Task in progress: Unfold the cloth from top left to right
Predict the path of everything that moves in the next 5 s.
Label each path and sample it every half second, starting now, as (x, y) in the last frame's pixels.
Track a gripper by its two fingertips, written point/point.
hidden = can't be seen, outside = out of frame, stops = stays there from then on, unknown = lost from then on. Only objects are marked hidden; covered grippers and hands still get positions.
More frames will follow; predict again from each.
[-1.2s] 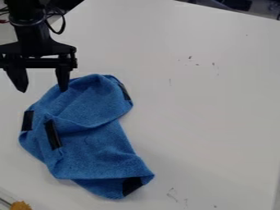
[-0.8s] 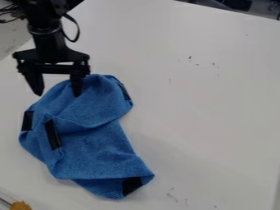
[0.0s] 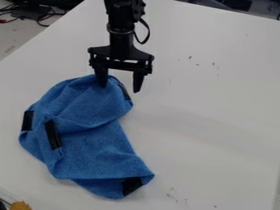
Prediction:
blue cloth: (84, 137) (84, 137) (84, 137) (83, 137) (83, 137) (85, 135) (93, 125) (92, 119) (93, 115) stops
black robot gripper: (103, 87)/(136, 92) (105, 90)/(136, 94) (106, 92)/(135, 96) (108, 95)/(133, 96) (111, 95)/(125, 96) (115, 88)/(119, 89) (117, 55)/(122, 56) (111, 52)/(117, 52) (108, 52)/(113, 51) (102, 49)/(114, 43) (101, 50)/(120, 42)

